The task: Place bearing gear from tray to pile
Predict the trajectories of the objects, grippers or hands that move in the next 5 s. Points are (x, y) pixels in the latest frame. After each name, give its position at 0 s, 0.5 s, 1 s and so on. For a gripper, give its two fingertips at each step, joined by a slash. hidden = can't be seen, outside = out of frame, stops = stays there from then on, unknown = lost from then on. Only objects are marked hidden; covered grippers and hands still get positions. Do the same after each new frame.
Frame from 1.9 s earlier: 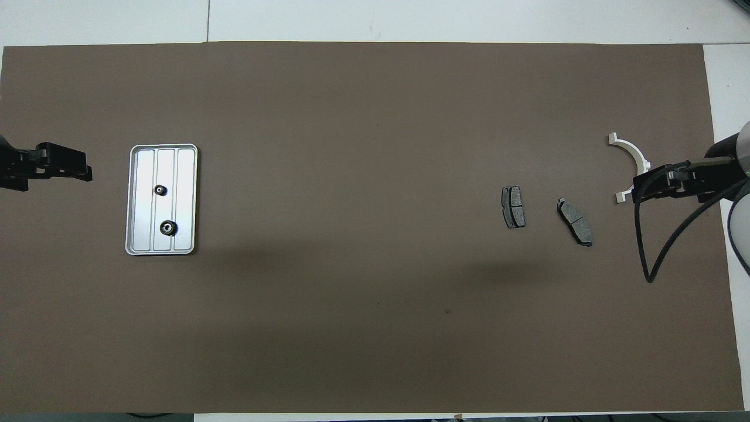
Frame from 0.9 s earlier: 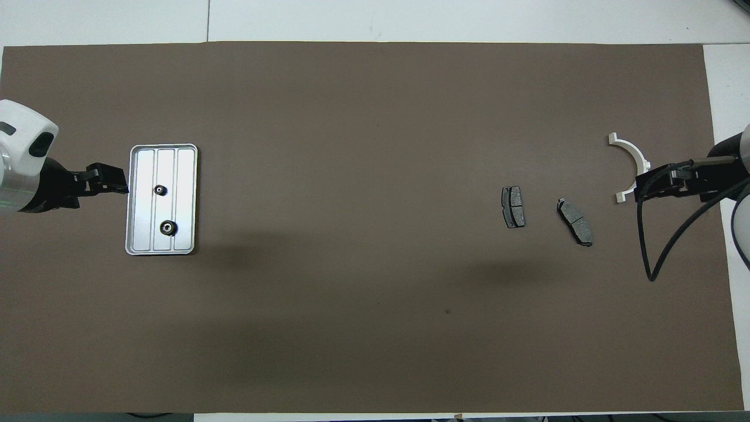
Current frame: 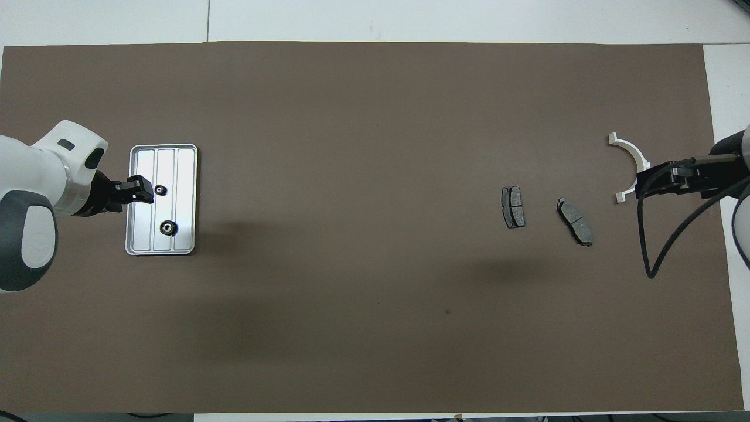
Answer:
robot's left gripper: (147, 196)/(118, 205) (157, 202)/(129, 210) (171, 217)/(143, 225) (179, 225)/(153, 232) (181, 222)/(156, 229) (174, 223)/(159, 227) (193, 198)/(178, 203) (299, 188)/(285, 197) (351, 184)/(338, 193) (351, 201)/(338, 209) (352, 199)/(330, 213)
robot's right gripper: (702, 191)/(640, 191) (704, 192)/(643, 192) (704, 183)/(642, 183) (703, 184)/(642, 184) (702, 184)/(641, 185) (702, 184)/(641, 185) (703, 184)/(642, 185) (708, 183)/(647, 184) (714, 185)/(653, 186) stops

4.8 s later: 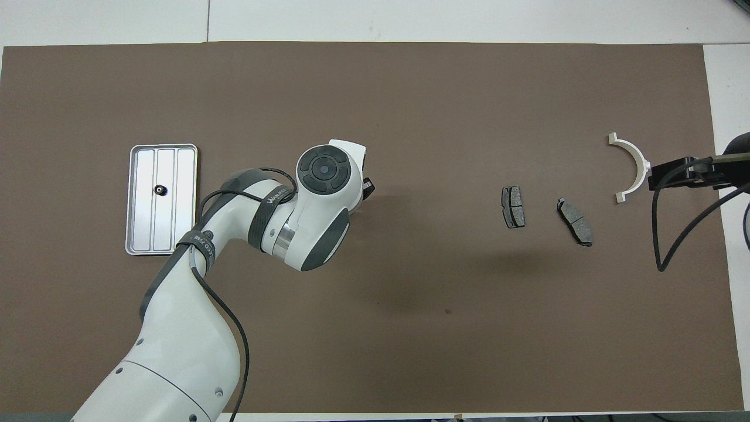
robot's left gripper: (351, 201)/(338, 210) (338, 182)/(304, 206) (231, 177)/(187, 191) (172, 176)/(129, 185) (158, 178)/(127, 184) (164, 179)/(135, 184) (168, 187)/(143, 192) (164, 188)/(152, 190) (162, 185)/(152, 188) stops
robot's right gripper: (714, 182)/(654, 183) (710, 177)/(650, 179) (622, 135)/(573, 137) (451, 150)/(407, 147) (383, 187)/(340, 187) (374, 179)/(333, 183) (364, 179)/(324, 182) (367, 193)/(329, 196) (366, 201)/(328, 203) stops

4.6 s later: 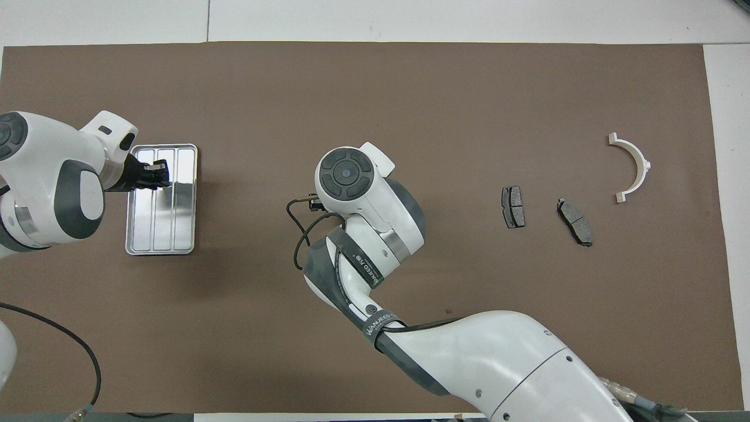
robot's left gripper: (163, 180)/(154, 183) (163, 180)/(154, 183) (173, 175)/(164, 179) (197, 170)/(187, 175) (207, 169)/(197, 174) (225, 169)/(216, 175) (308, 176)/(299, 183) (352, 176)/(343, 182) (341, 185)/(333, 190) (345, 182)/(328, 194) (313, 156)/(278, 184)
robot's right gripper: (367, 202)/(330, 205) (366, 202)/(329, 204) (366, 203)/(329, 205) (362, 205)/(328, 208) (349, 207)/(334, 208) (383, 185)/(367, 187) (507, 130)/(490, 134) (582, 128)/(567, 133) (574, 145)/(560, 150) (573, 154)/(559, 159) (580, 155)/(555, 163)

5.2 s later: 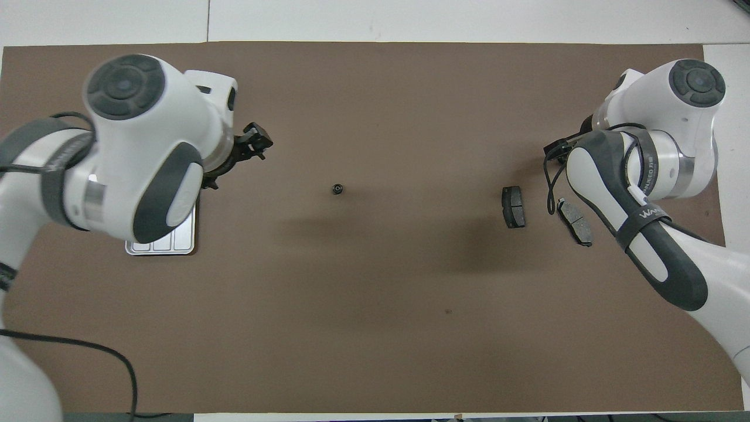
robot's left gripper: (259, 153)/(217, 181) (105, 180)/(45, 206) (69, 207)/(4, 224) (64, 200)/(1, 216) (67, 202)/(4, 215) (72, 198)/(9, 210) (79, 198)/(16, 208) (98, 199)/(35, 204) stops
robot's right gripper: (589, 143)/(552, 154) (538, 127)/(493, 138) (424, 171)/(380, 176) (375, 195)/(334, 198) (365, 197)/(325, 199) (360, 188)/(320, 190) (358, 191)/(321, 193) (345, 189)/(335, 190) (385, 158)/(375, 159) (501, 114)/(490, 117) (535, 138)/(525, 142)

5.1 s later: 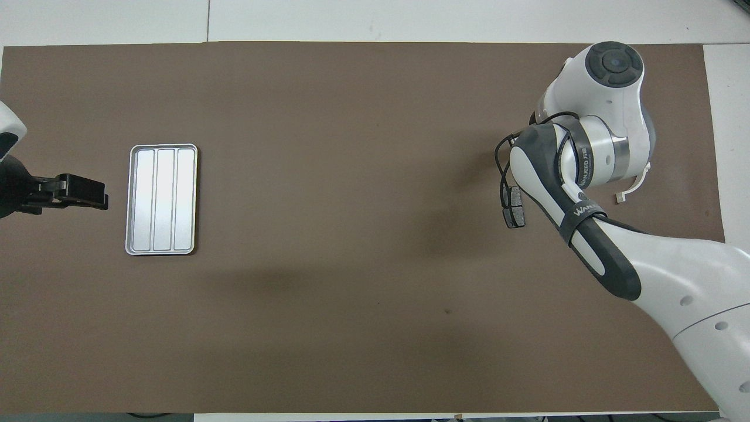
robot's right gripper: (533, 142)/(524, 145) (532, 164)/(522, 168) (539, 162)/(516, 170) (578, 119)/(532, 133) (649, 118)/(590, 127) (692, 153)/(630, 156) (709, 200)/(643, 202) (708, 207)/(643, 208) (703, 194)/(639, 195) (706, 189)/(641, 189) (708, 188)/(643, 186)

